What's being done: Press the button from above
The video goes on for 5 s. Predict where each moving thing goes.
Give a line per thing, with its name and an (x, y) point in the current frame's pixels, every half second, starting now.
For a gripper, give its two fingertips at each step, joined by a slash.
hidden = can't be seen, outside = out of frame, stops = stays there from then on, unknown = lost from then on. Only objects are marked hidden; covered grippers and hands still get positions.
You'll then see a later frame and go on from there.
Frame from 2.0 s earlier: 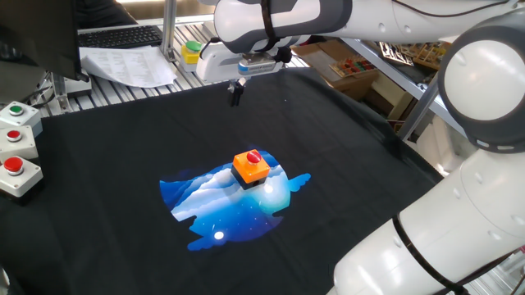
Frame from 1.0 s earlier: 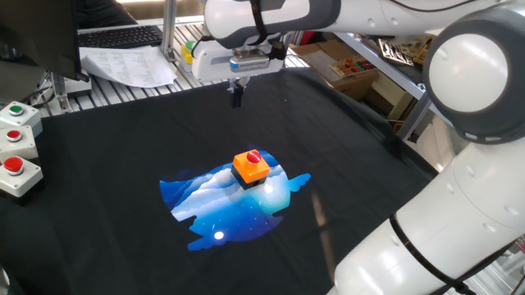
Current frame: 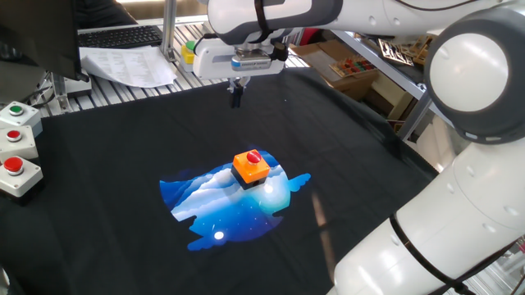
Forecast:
gripper: (234, 107)/(234, 107) (234, 107)/(234, 107) (234, 107)/(234, 107) (234, 107)/(234, 107) (234, 106)/(234, 106) (236, 105)/(236, 105) (239, 103)/(239, 103) (241, 102)/(241, 102) (249, 105)/(249, 105) (252, 117)/(252, 117) (256, 125)/(256, 125)

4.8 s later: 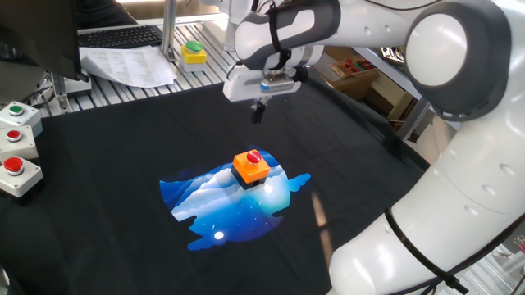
gripper: (255, 123)/(255, 123) (256, 126)/(256, 126) (259, 142)/(259, 142) (258, 149)/(258, 149) (257, 155)/(257, 155) (256, 154)/(256, 154) (253, 154)/(253, 154) stops

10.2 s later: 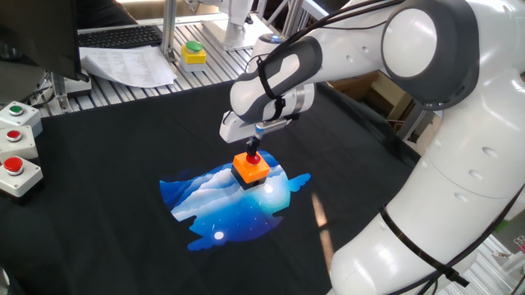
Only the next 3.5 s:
gripper: (250, 155)/(250, 155) (250, 156)/(250, 156) (250, 156)/(250, 156) (252, 158)/(252, 158) (255, 154)/(255, 154) (259, 139)/(259, 139) (263, 126)/(263, 126) (263, 122)/(263, 122)

